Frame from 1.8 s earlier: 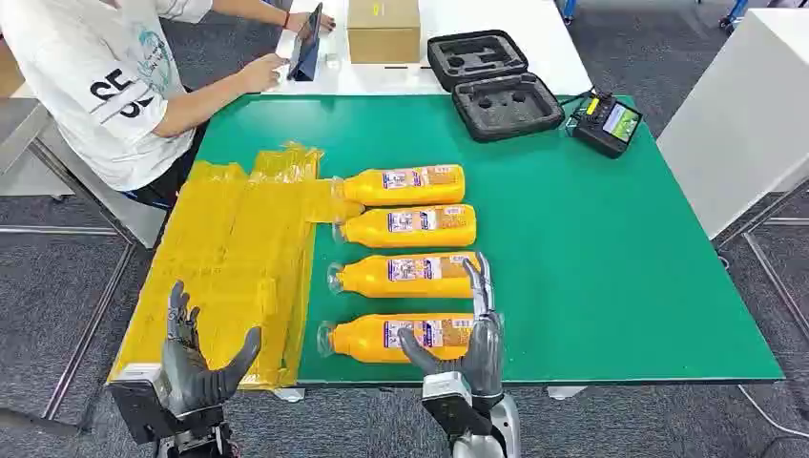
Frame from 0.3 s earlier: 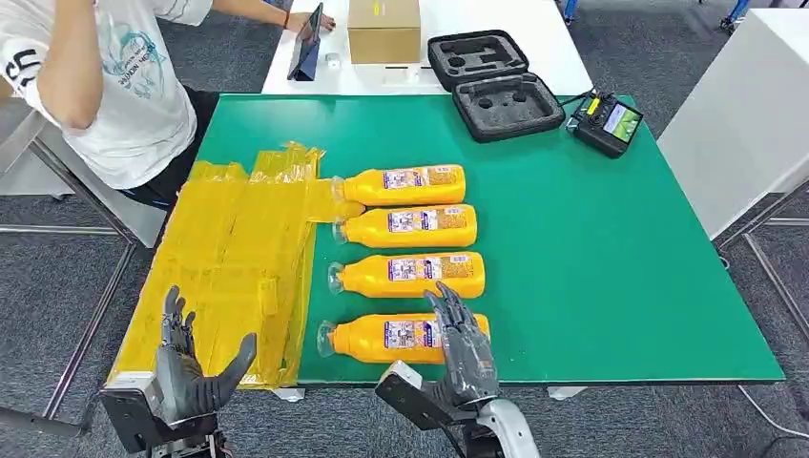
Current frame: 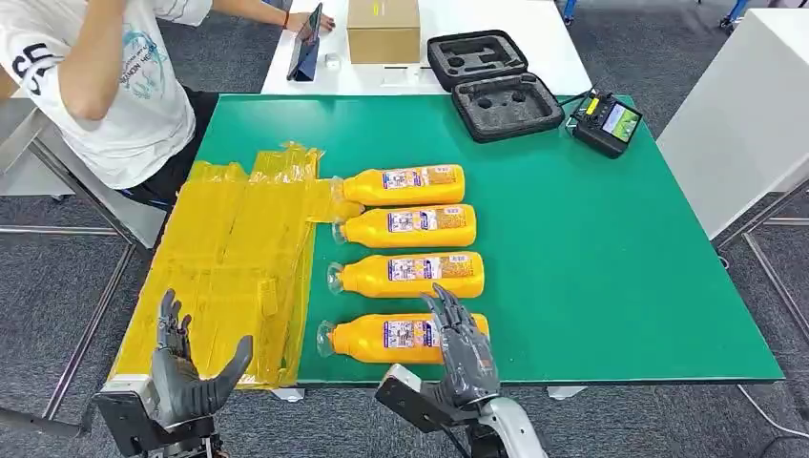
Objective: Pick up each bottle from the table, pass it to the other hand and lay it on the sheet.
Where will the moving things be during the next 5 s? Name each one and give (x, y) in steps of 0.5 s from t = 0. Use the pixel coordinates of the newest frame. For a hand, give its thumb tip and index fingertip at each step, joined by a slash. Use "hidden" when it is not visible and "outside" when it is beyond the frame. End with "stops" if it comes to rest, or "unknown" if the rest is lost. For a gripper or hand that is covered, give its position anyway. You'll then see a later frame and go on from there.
orange detergent bottle: (407, 338) (407, 338) (412, 320) (410, 319) (408, 321) (383, 315) (367, 273) (378, 271) (347, 293) (322, 307) (302, 319)
left robot hand: (247, 339)/(171, 292) (239, 340)/(162, 295) (233, 342)/(154, 300) (229, 342)/(150, 301) (225, 343)/(146, 303) (224, 339)/(147, 300) (226, 331)/(149, 296) (283, 342)/(230, 281) (334, 349)/(288, 279) (331, 346)/(293, 278) (314, 341)/(287, 276)
right robot hand: (411, 371)/(436, 286) (410, 359)/(423, 282) (410, 348)/(422, 283) (410, 345)/(415, 292) (409, 344)/(411, 299) (393, 343)/(399, 292) (386, 315)/(404, 255) (387, 315)/(410, 261) (358, 335)/(376, 285) (339, 349)/(354, 298) (324, 361)/(337, 308)
human hand on the left: outside outside outside outside (37, 141)/(48, 151) (62, 159)/(76, 174) (78, 177)/(95, 197) (81, 181)/(99, 202) (158, 198)/(165, 214) outside outside
human hand on the right: (319, 32)/(334, 25) (319, 32)/(334, 25) (319, 32)/(334, 25) (317, 34)/(333, 28) (312, 36)/(329, 30) (290, 49)/(306, 35) (250, 87)/(265, 78) (239, 98)/(254, 96) outside outside outside

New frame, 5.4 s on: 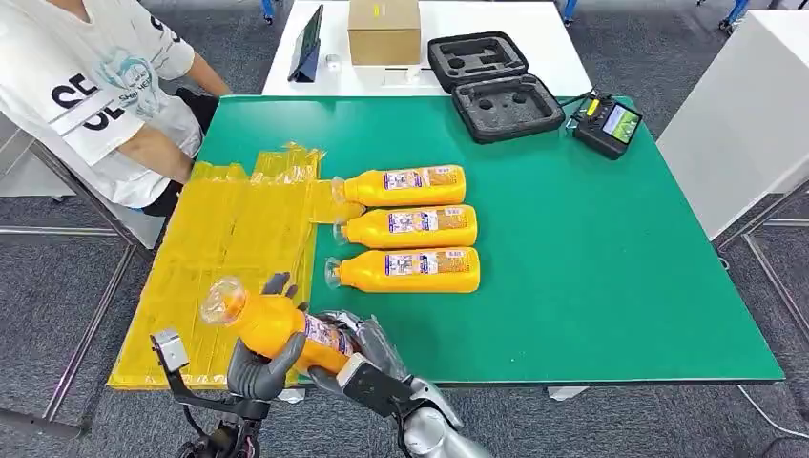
orange detergent bottle: (286, 329) (286, 323) (287, 315) (261, 282) (235, 248) (226, 253) (221, 268) (227, 275) (229, 279) (228, 281) (225, 268)
left robot hand: (301, 337)/(283, 275) (304, 327)/(287, 274) (308, 316)/(283, 269) (282, 288)/(277, 243) (256, 259)/(270, 217) (249, 264)/(265, 224) (247, 278)/(260, 241) (268, 283)/(268, 238) (256, 267)/(246, 221) (218, 238)/(202, 198) (188, 213)/(167, 177)
right robot hand: (312, 371)/(324, 316) (310, 373)/(323, 296) (307, 376)/(322, 273) (326, 351)/(360, 241) (345, 326)/(398, 209) (349, 320)/(405, 203) (350, 319)/(403, 204) (350, 317)/(402, 208) (366, 313)/(410, 219) (392, 309)/(427, 234) (417, 302)/(442, 244)

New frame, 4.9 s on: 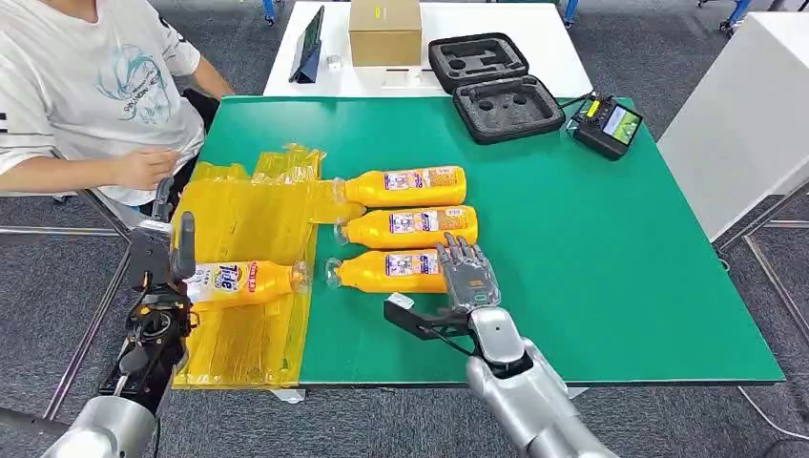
orange detergent bottle: (227, 283) (215, 206) (239, 156) stops
orange detergent bottle: (406, 271) (406, 271) (402, 271) (397, 271) (348, 292) (361, 242) (353, 229) (330, 241) (308, 253) (289, 268) (276, 277)
orange detergent bottle: (408, 226) (408, 224) (407, 223) (407, 223) (407, 223) (407, 223) (407, 244) (407, 279) (408, 309) (413, 318) (416, 324)
orange detergent bottle: (401, 186) (401, 186) (401, 186) (401, 186) (401, 186) (401, 186) (402, 203) (405, 232) (407, 254) stops
left robot hand: (188, 215)/(167, 180) (188, 202)/(169, 164) (185, 196)/(172, 162) (182, 196)/(176, 168) (201, 221)/(187, 191) (151, 275)/(152, 249) (182, 302)/(176, 269) (267, 312)/(239, 263) (333, 319)/(288, 259) (322, 312)/(284, 261) (315, 307)/(280, 262)
right robot hand: (413, 305)/(440, 245) (430, 290)/(450, 239) (430, 290)/(444, 242) (427, 291)/(439, 248) (398, 324)/(394, 269) (389, 299)/(406, 244) (374, 298)/(398, 242) (354, 313)/(375, 256) (336, 327)/(354, 268) (324, 335)/(335, 274) (315, 340)/(324, 278)
human hand on the left: (167, 151)/(178, 157) (152, 190)/(161, 202) (180, 130)/(185, 147) (159, 125)/(171, 135) (159, 125)/(171, 135) (246, 146)/(261, 160) (284, 183)/(300, 201) (290, 230)/(304, 252) (289, 266)/(303, 291) (263, 254)/(279, 277) (239, 208)/(256, 227)
human hand on the right: outside outside outside outside outside (212, 61)/(233, 71) (243, 105)/(265, 112) (293, 179)/(319, 181) (332, 239)/(360, 239) (322, 245)/(347, 253) (289, 191)/(309, 205)

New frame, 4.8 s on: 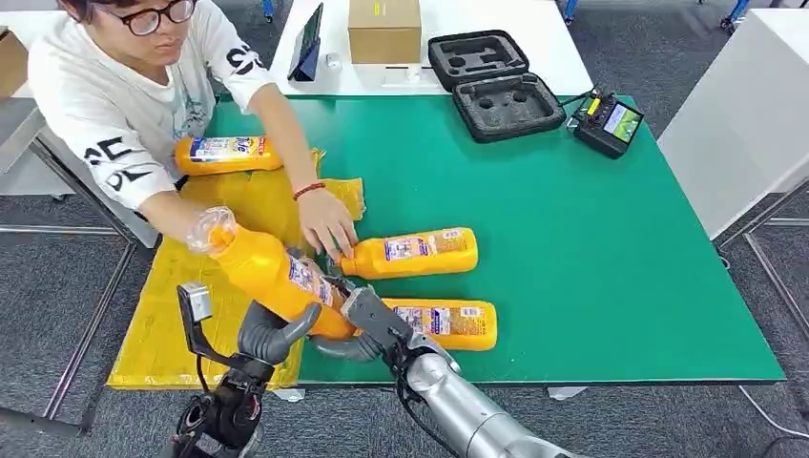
orange detergent bottle: (278, 277) (274, 277) (270, 276) (254, 271) (197, 257) (229, 251) (224, 255) (219, 260) (214, 264) (219, 266) (227, 269)
orange detergent bottle: (406, 254) (406, 257) (405, 256) (408, 264) (402, 259) (407, 259) (409, 263) (410, 266) stops
left robot hand: (316, 307)/(281, 262) (313, 305)/(280, 262) (310, 303)/(276, 260) (298, 296)/(262, 249) (250, 275)/(221, 229) (240, 281)/(215, 223) (229, 281)/(215, 229) (217, 282)/(215, 235) (206, 282)/(215, 242) (217, 292)/(222, 243) (236, 288)/(235, 235)
right robot hand: (316, 340)/(324, 277) (314, 340)/(324, 279) (312, 340)/(323, 277) (308, 339)/(319, 262) (334, 312)/(307, 229) (355, 304)/(353, 185) (340, 310)/(350, 186) (325, 316)/(347, 188) (310, 323)/(344, 190) (307, 315)/(340, 187) (307, 311)/(343, 187)
human hand on the left: (247, 247)/(265, 268) (229, 151)/(242, 165) (230, 139)/(248, 142) (332, 240)/(350, 256) (330, 248)/(339, 269) (356, 249)/(349, 273) (268, 195)/(275, 215) (179, 140)/(201, 156) (91, 86)/(128, 97) (114, 77)/(149, 87) (119, 83)/(150, 96)
human hand on the right: (316, 248)/(339, 262) (250, 106)/(264, 118) (200, 27)/(211, 37) (216, 47)/(227, 56) (215, 53)/(225, 61) (219, 57)/(227, 65) (216, 61)/(226, 68) (214, 65)/(224, 71) (211, 68)/(222, 75) (216, 75)/(227, 81) (221, 101)/(236, 100)

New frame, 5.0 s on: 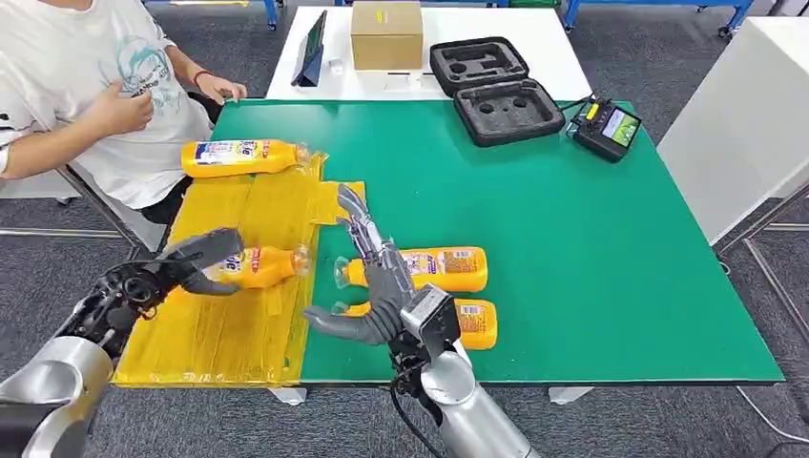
orange detergent bottle: (227, 269) (231, 282) (222, 281) (227, 214) (232, 183) stops
orange detergent bottle: (416, 324) (416, 324) (416, 324) (416, 319) (417, 325) (418, 334) (421, 344) (411, 340) (368, 333) (370, 252) (401, 235)
left robot hand: (236, 288)/(235, 235) (240, 229)/(243, 213) (149, 211)/(109, 192) (134, 239)/(98, 216) (145, 268)/(91, 238) (161, 284)/(89, 249) (161, 288)/(90, 254) (163, 289)/(93, 256) (172, 286)/(104, 252) (192, 283)/(135, 248) (271, 304)/(240, 245)
right robot hand: (307, 311)/(343, 187) (308, 312)/(344, 192) (319, 324)/(326, 230) (367, 331)/(375, 261) (397, 355)/(399, 294) (409, 375)/(402, 312) (418, 373)/(404, 319) (409, 367)/(398, 315) (382, 361)/(367, 306) (373, 299)/(396, 235) (397, 267)/(434, 220)
human hand on the left: (119, 83)/(150, 96) (130, 96)/(157, 114) (123, 187)/(130, 209) (163, 170)/(163, 192) (162, 166)/(167, 185) (157, 227)/(152, 241) (166, 223)/(163, 239) (172, 206)/(171, 223) stops

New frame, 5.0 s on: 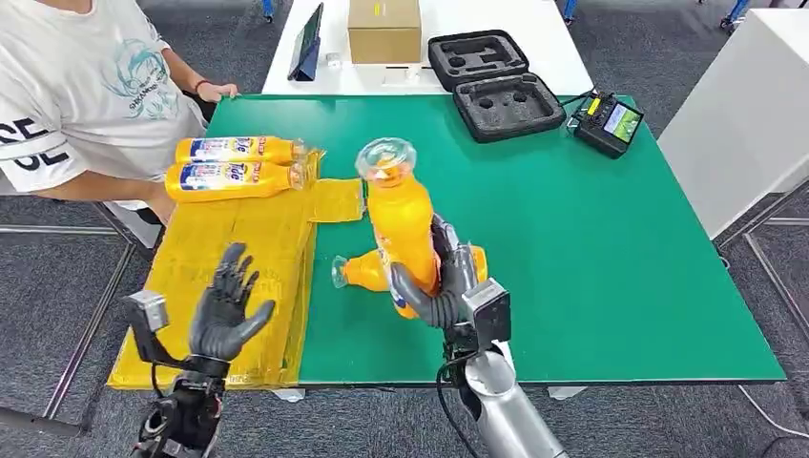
orange detergent bottle: (401, 235) (341, 264) (297, 280) (278, 289) (261, 300) (252, 302) (212, 284) (186, 251) (239, 257) (226, 258) (226, 258)
left robot hand: (271, 304)/(240, 245) (327, 323)/(291, 259) (332, 319)/(313, 251) (319, 316)/(306, 250) (301, 321)/(285, 266) (290, 322)/(265, 271) (253, 294)/(229, 253) (234, 259)/(200, 218) (240, 268)/(252, 232) (225, 280)/(240, 235) (227, 283)/(241, 237)
right robot hand: (397, 267)/(434, 220) (343, 296)/(368, 244) (318, 324)/(318, 256) (300, 339)/(295, 262) (281, 345)/(276, 270) (265, 368)/(264, 270) (311, 365)/(308, 218) (374, 362)/(359, 190) (295, 381)/(332, 207) (281, 343)/(336, 191) (284, 338)/(338, 192)

